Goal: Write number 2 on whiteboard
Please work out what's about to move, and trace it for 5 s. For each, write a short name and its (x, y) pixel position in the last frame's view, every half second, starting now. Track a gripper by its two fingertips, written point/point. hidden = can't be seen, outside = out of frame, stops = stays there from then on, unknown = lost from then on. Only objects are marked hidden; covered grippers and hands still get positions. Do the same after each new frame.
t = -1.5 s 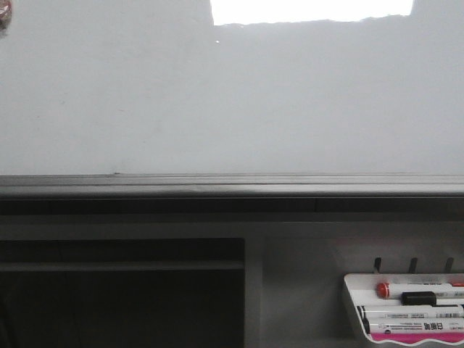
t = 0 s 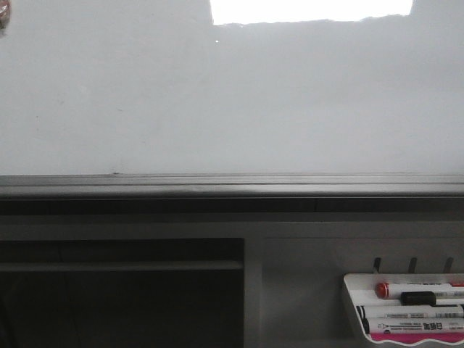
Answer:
black whiteboard marker with taped red magnet: (2, 13) (2, 13) (2, 13) (2, 13) (3, 13) (25, 13) (130, 13) (180, 11) (185, 9) stops
left gripper: outside outside outside outside outside outside (94, 72)/(106, 51) (139, 79)/(155, 53) (144, 77)/(160, 51) (144, 77)/(160, 51) (144, 81)/(161, 47)
right gripper: outside outside outside outside outside outside (380, 16)/(387, 30) (291, 1)/(299, 10) outside outside outside

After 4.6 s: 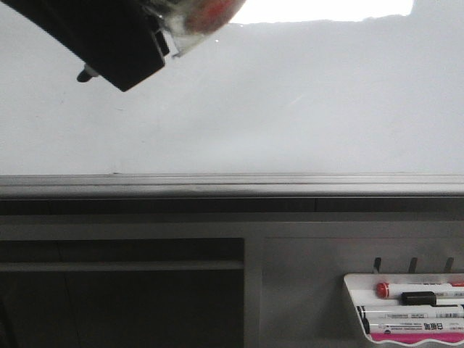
black whiteboard marker with taped red magnet: (185, 9) (185, 9) (184, 10) (252, 6) (266, 4) (205, 4) (187, 13) (188, 40) (209, 47) (211, 67) (210, 96)
right gripper: outside outside outside outside outside outside (202, 1)/(216, 8) (197, 23)/(213, 31) (217, 29)/(233, 38) (219, 49)/(236, 58) (218, 78)/(236, 85)

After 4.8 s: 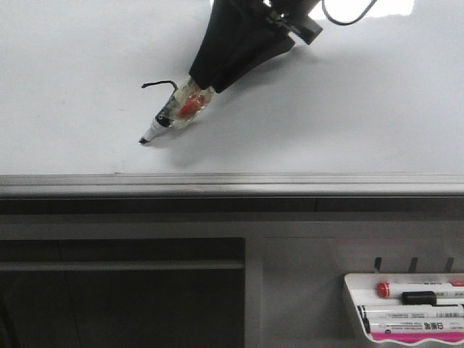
black whiteboard marker with taped red magnet: (190, 99) (241, 91) (162, 5) (34, 8) (40, 3) (39, 2) (38, 4) (58, 4) hidden hidden hidden
right gripper: (197, 80)/(215, 88) (249, 75)/(268, 82) outside outside outside outside outside outside outside outside outside

